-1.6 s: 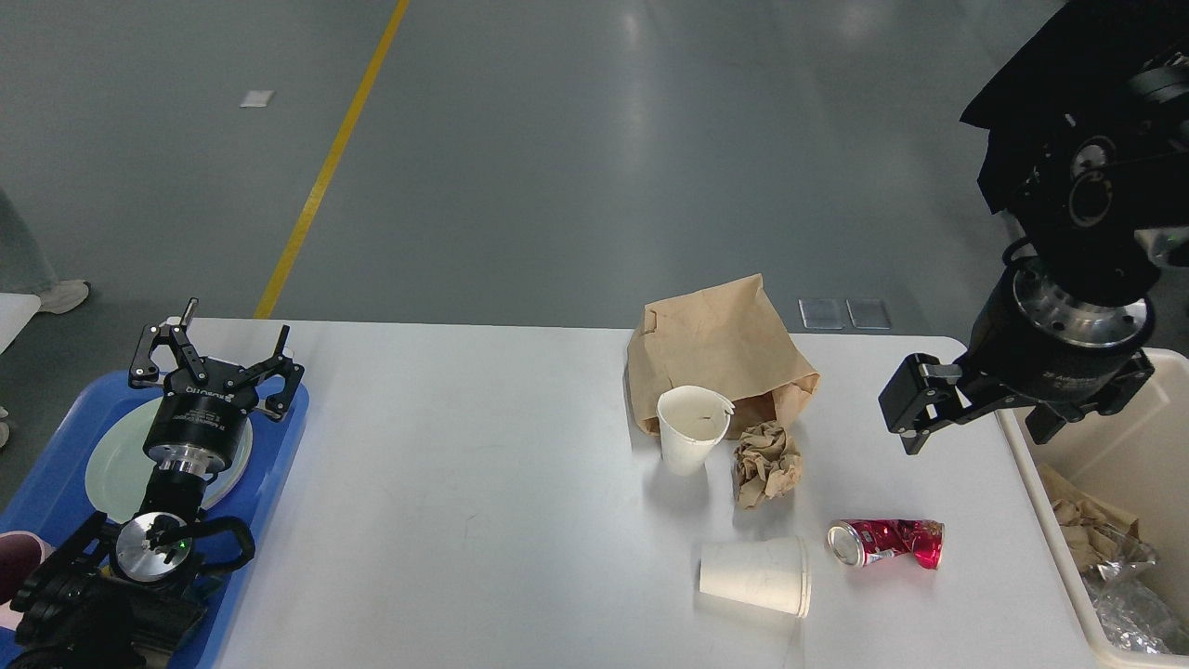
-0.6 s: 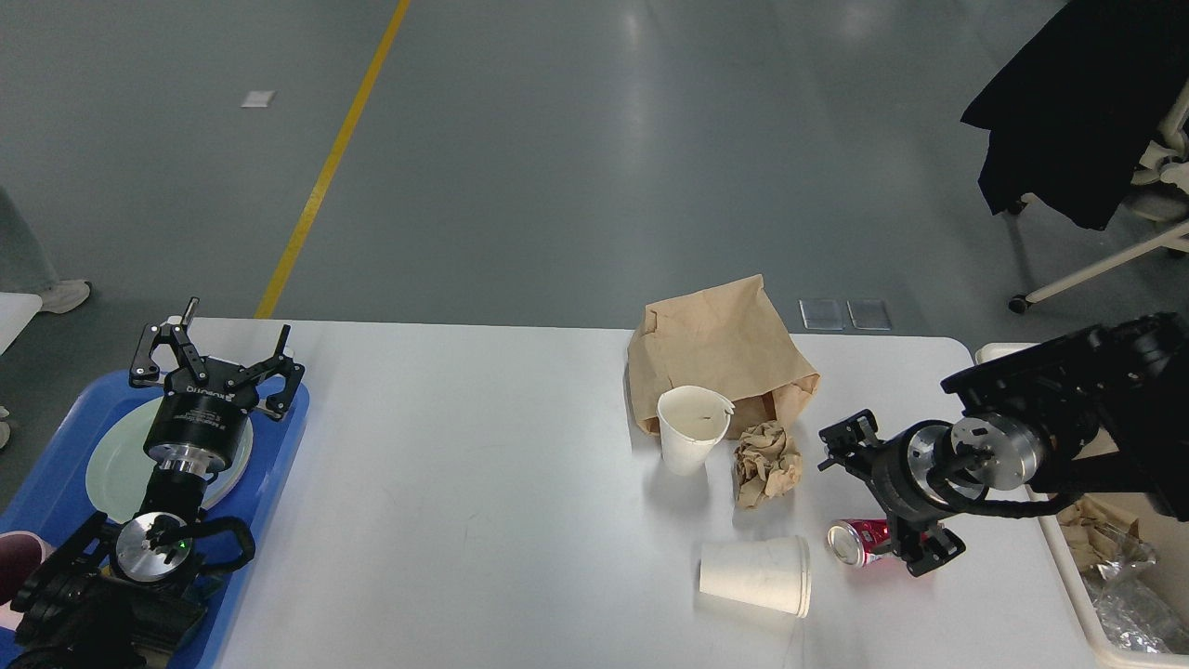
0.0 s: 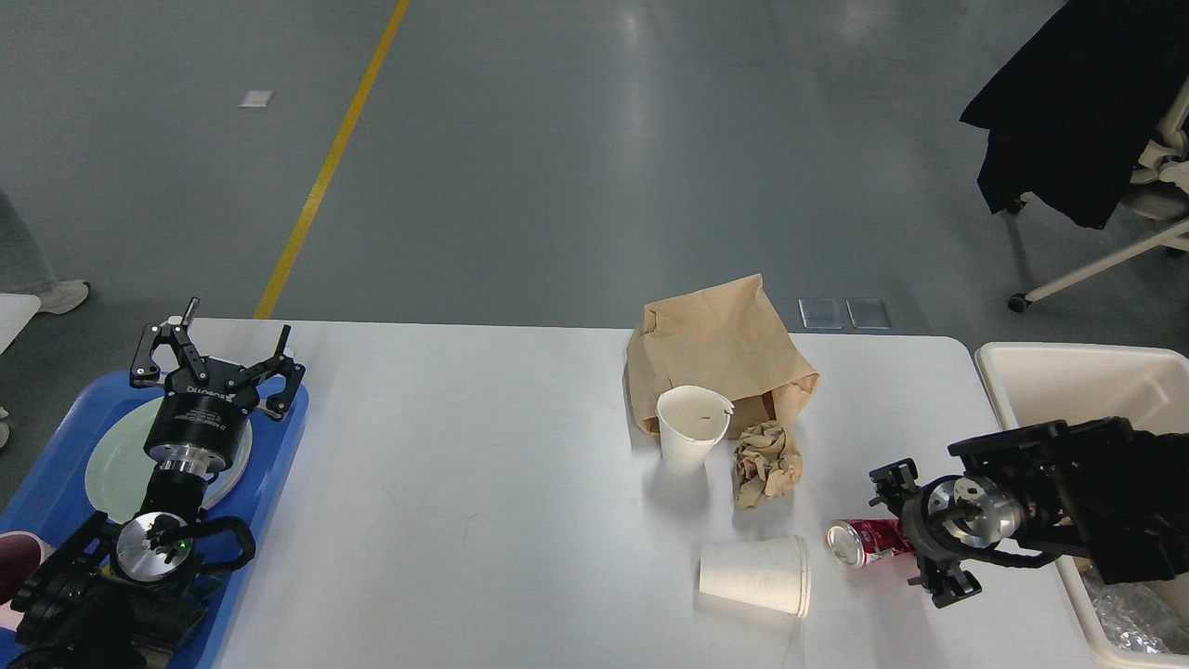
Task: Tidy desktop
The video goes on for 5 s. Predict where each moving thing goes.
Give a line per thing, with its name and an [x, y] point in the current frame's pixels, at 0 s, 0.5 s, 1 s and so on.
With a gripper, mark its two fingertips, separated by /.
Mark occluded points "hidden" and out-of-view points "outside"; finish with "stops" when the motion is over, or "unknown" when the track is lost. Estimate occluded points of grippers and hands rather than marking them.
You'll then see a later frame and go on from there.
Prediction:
crushed red soda can: [886, 543] [884, 552] [884, 557] [914, 545] [1009, 507] [1115, 489] hidden hidden [1183, 535] [1157, 571] [1121, 620]
robot's right gripper: [877, 511]/[906, 568] [888, 549]/[888, 549] [881, 549]/[881, 549] [903, 553]/[903, 553] [1007, 491]/[1007, 491] [1070, 461]/[1070, 461] outside outside [1180, 567]/outside [1131, 542]/outside [1139, 542]/outside

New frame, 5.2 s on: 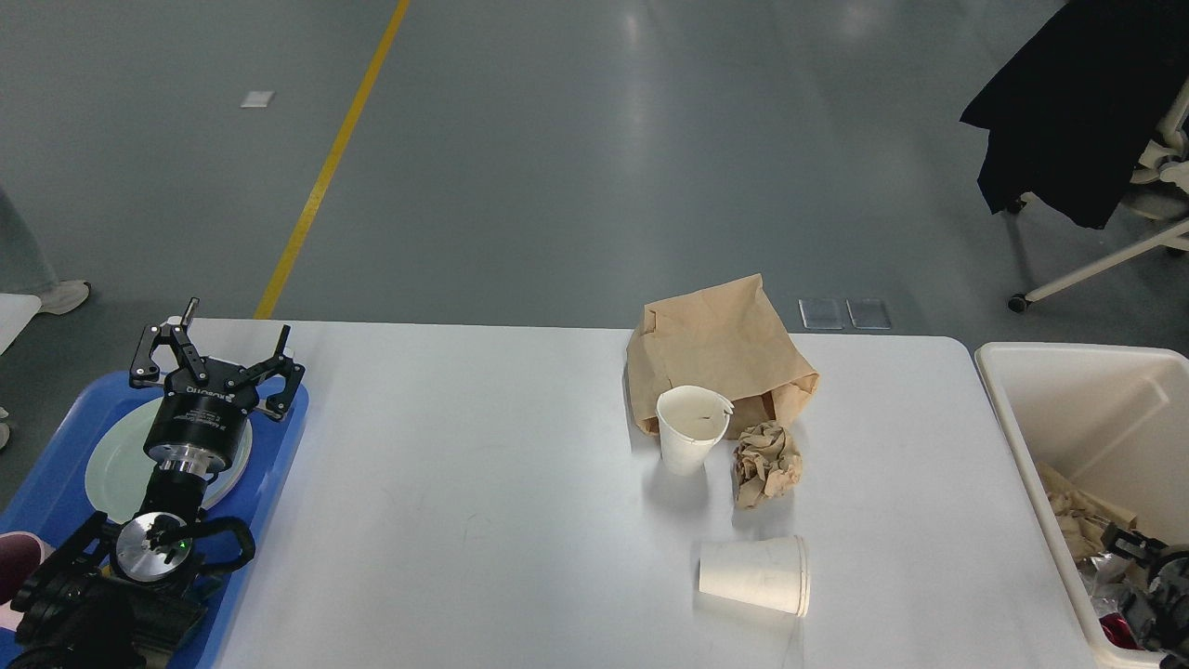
brown paper bag: [721, 357] [721, 357] [721, 357] [721, 357] [721, 357] [721, 357] [721, 357] [719, 353] [728, 345] [738, 336] [827, 268]
robot's right gripper: [1147, 539]/outside [1116, 434]/outside [989, 376]/[1109, 341] [864, 392]/[974, 373] [801, 314]/[889, 307] [764, 359]/[812, 406] [777, 339]/[804, 399] [775, 355]/[787, 381] [773, 374]/[773, 374] [788, 342]/[788, 342] [866, 207]/[866, 207]

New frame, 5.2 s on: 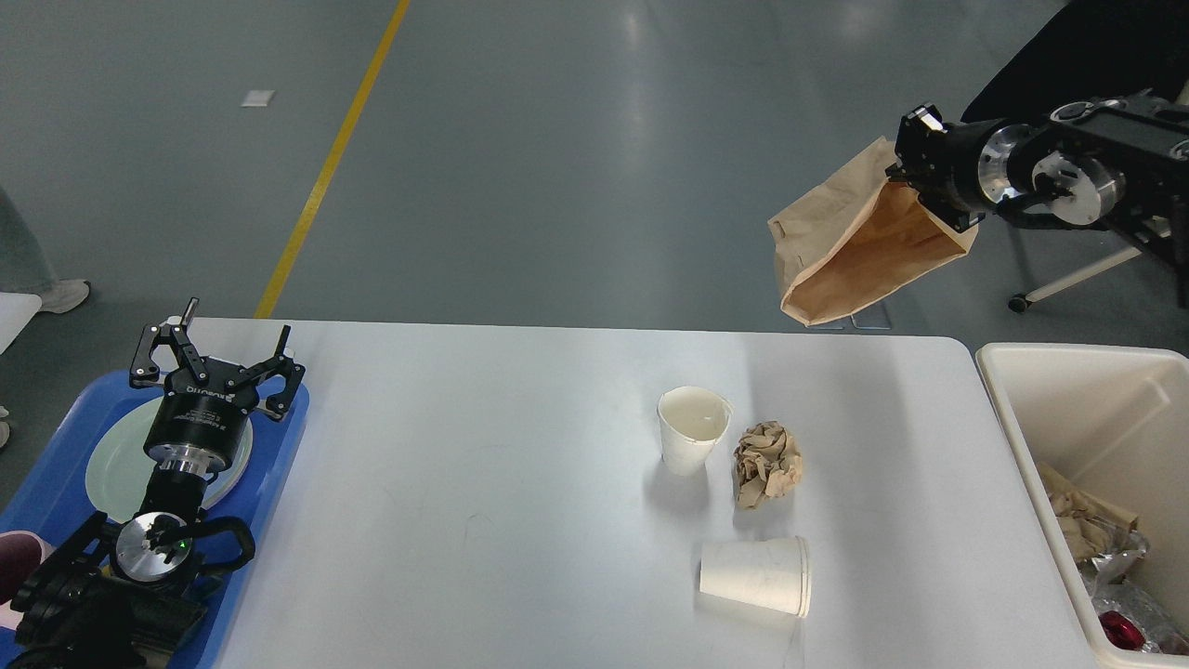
brown paper bag: [869, 236] [1008, 245] [1169, 508] [1133, 559] [1129, 558] [1126, 552] [1124, 545] stops
robot's right gripper: [890, 170]/[890, 170] [1145, 244]/[1145, 244] outside [1170, 580]/[1170, 580] [1127, 574]/[1171, 600] [1126, 537]/outside [1139, 468]/outside [1019, 410]/[1144, 392] [899, 430]/[1014, 415] [768, 372]/[853, 366] [720, 402]/[792, 401]

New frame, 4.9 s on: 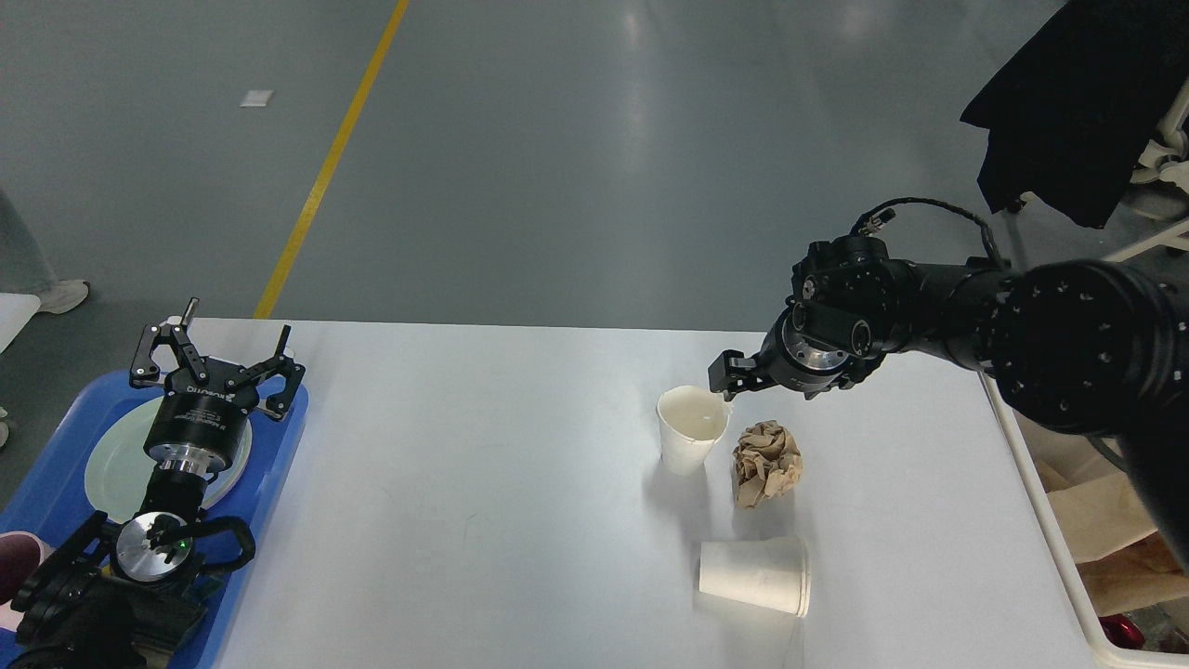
white paper cup with dented rim: [691, 427] [691, 427] [692, 427] [711, 423] [789, 397] [867, 372] [970, 365] [1139, 391] [1173, 520] [1151, 572] [1150, 589]
robot's right gripper: [727, 394]/[799, 392] [692, 416]/[763, 417] [708, 428]/[722, 429] [731, 426]/[731, 426] [736, 411]/[736, 411] [885, 364]/[885, 364] [976, 352]/[976, 352] outside outside [1176, 595]/[1176, 595] [1157, 560]/outside

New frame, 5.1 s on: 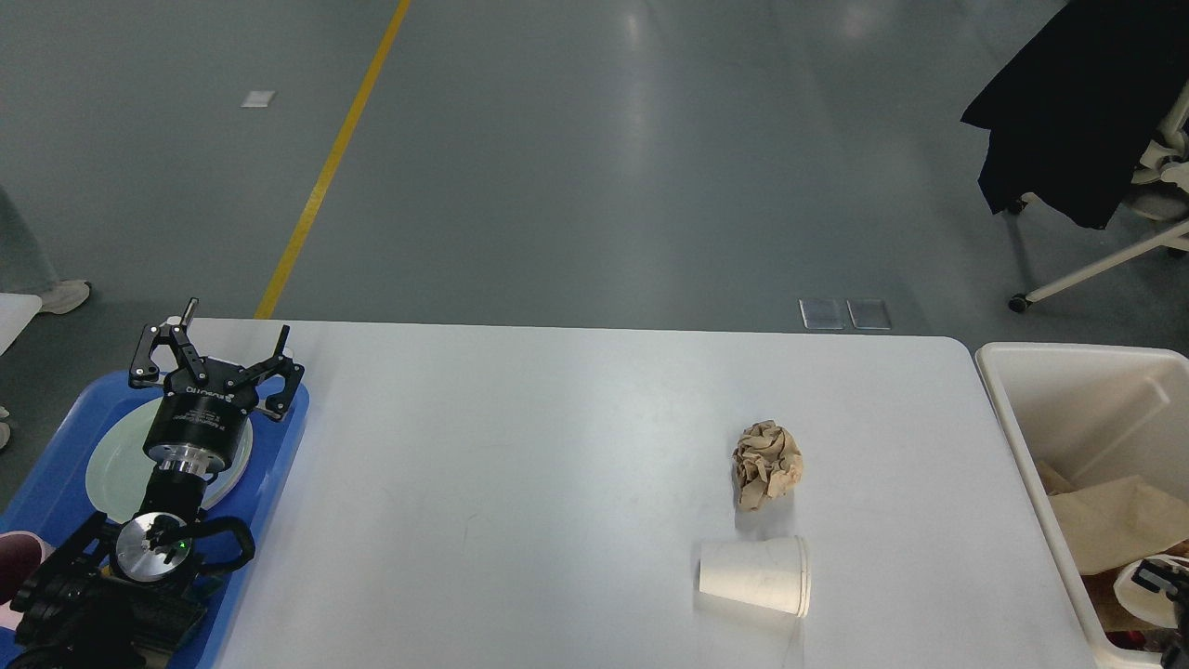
white paper cup with dented rim: [1152, 593] [1124, 623] stops
robot's right gripper: [1157, 565]/outside outside [1150, 399]/outside [945, 436]/[1049, 424] [879, 460]/[982, 450] [746, 473]/[821, 437] [730, 570]/[757, 494] [727, 600]/[752, 528] [751, 611]/[775, 540] [765, 610]/[783, 562] [790, 588]/[790, 588]

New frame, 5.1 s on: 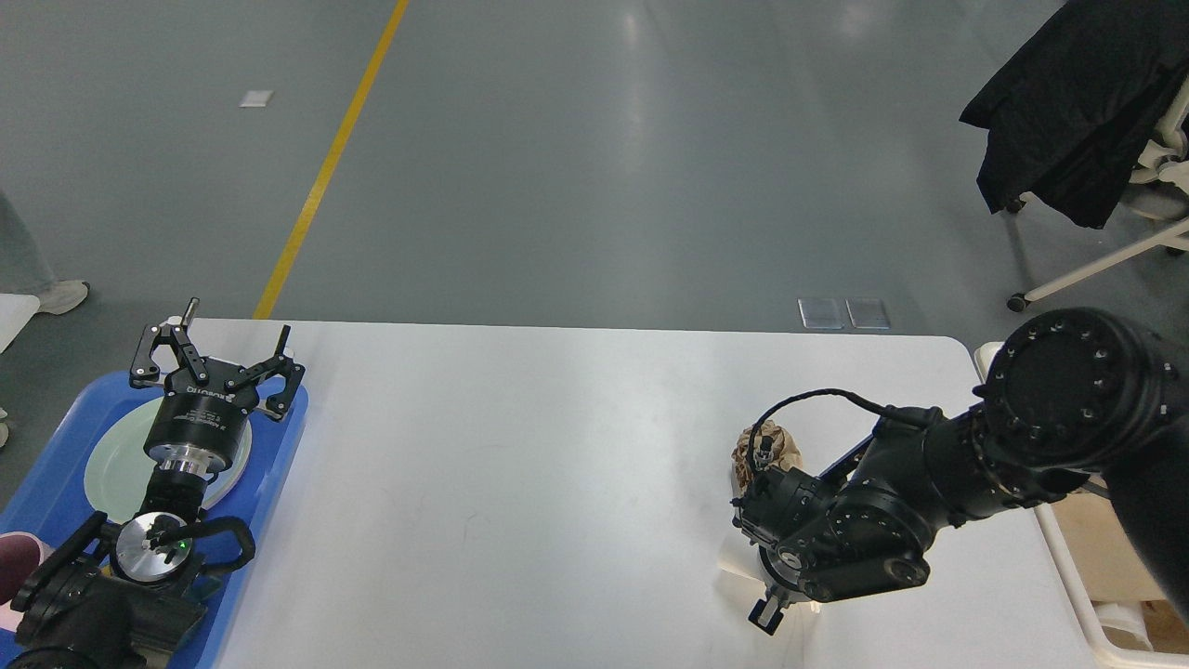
white paper cup: [769, 582] [776, 549] [859, 481] hidden hidden hidden hidden [1176, 557] [1143, 548] [1097, 553] [1098, 556]
robot's right gripper: [789, 587]/[789, 587] [787, 582]/[787, 582] [849, 510]/[849, 510] [978, 475]/[978, 475] outside outside [1159, 604]/[1159, 604] [1132, 560]/outside [1123, 550]/outside [1173, 517]/outside [1105, 417]/outside

